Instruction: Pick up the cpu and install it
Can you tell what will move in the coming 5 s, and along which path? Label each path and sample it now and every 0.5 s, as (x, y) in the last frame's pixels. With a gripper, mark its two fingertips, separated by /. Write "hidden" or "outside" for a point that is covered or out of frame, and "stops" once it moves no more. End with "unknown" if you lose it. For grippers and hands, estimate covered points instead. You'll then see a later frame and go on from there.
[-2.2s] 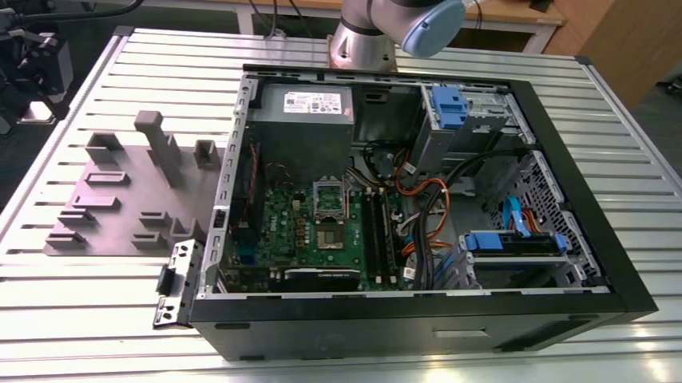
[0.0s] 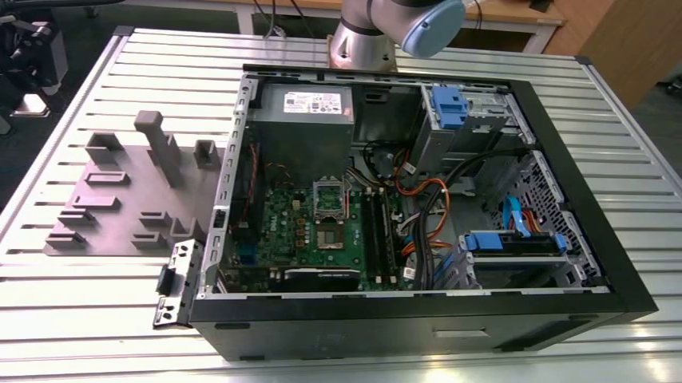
square silver CPU: (31, 105) (28, 102) (26, 98) (23, 94) (20, 90) (17, 86) stops
gripper: (62, 116)/(28, 115) (60, 113)/(26, 113) (58, 110)/(23, 110) (54, 105)/(19, 105) (51, 101)/(16, 100) (48, 97)/(13, 96) stops

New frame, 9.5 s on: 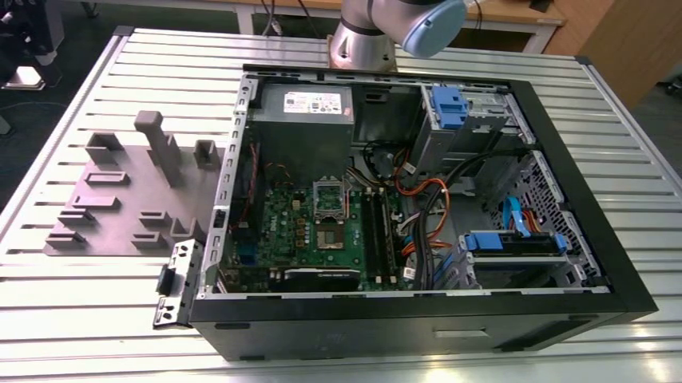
square silver CPU: (26, 78) (28, 78) (30, 78) (32, 78) (33, 78) (34, 78) (36, 78) (38, 78) stops
gripper: (57, 90)/(20, 89) (59, 90)/(23, 89) (61, 90)/(24, 89) (62, 90)/(26, 89) (64, 90)/(27, 89) (65, 90)/(28, 89) (67, 90)/(30, 89) (69, 90)/(32, 89) stops

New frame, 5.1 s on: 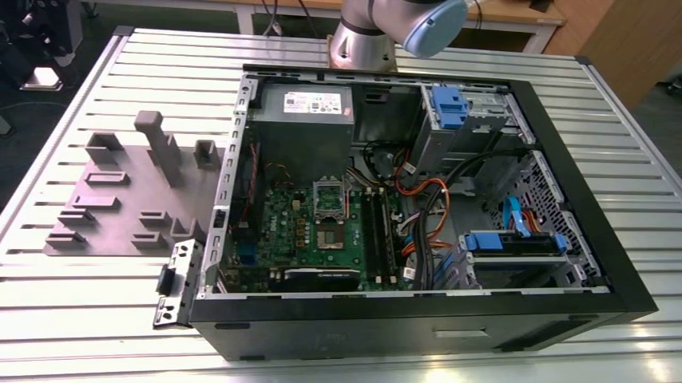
square silver CPU: (44, 78) (48, 78) (51, 79) (54, 79) (56, 79) (58, 79) (60, 79) (62, 79) (64, 79) stops
gripper: (74, 90)/(38, 89) (78, 90)/(41, 89) (81, 90)/(45, 89) (84, 90)/(47, 90) (86, 90)/(49, 90) (87, 90)/(51, 90) (89, 90)/(53, 90) (91, 90)/(54, 90) (93, 90)/(57, 90) stops

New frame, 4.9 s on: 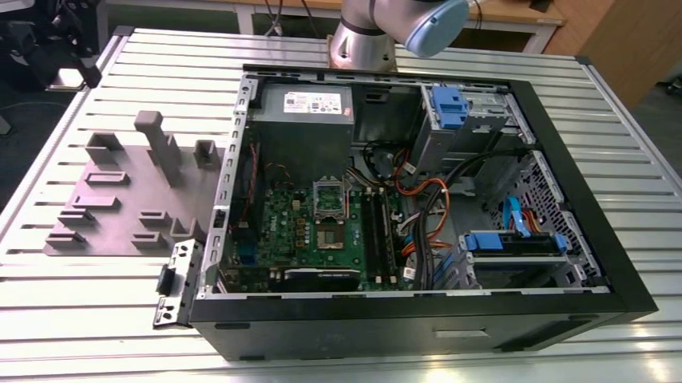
square silver CPU: (67, 79) (70, 79) (72, 79) (74, 79) (77, 79) (80, 79) (83, 79) (86, 79) (89, 79) stops
gripper: (97, 90)/(61, 90) (99, 90)/(63, 90) (101, 91)/(64, 90) (103, 91)/(66, 90) (105, 91)/(69, 90) (108, 91)/(72, 90) (111, 91)/(76, 90) (115, 91)/(79, 90) (118, 91)/(82, 90) stops

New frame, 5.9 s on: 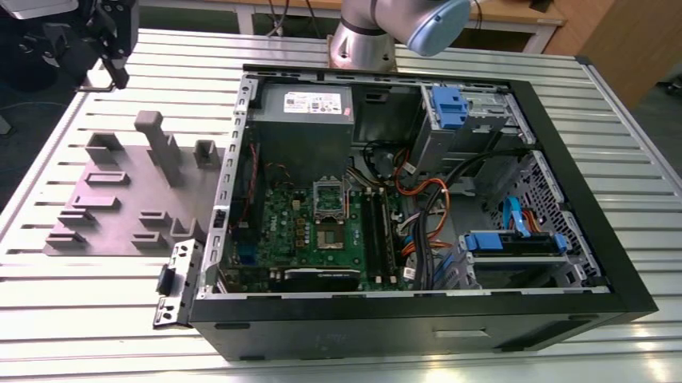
square silver CPU: (97, 79) (99, 79) (100, 79) (102, 79) (104, 79) (106, 80) (109, 80) (111, 80) stops
gripper: (124, 91)/(89, 90) (125, 91)/(90, 90) (127, 91)/(91, 90) (130, 91)/(94, 91) (130, 92)/(94, 92) (133, 93)/(97, 92) (136, 93)/(101, 92) (138, 93)/(103, 92) stops

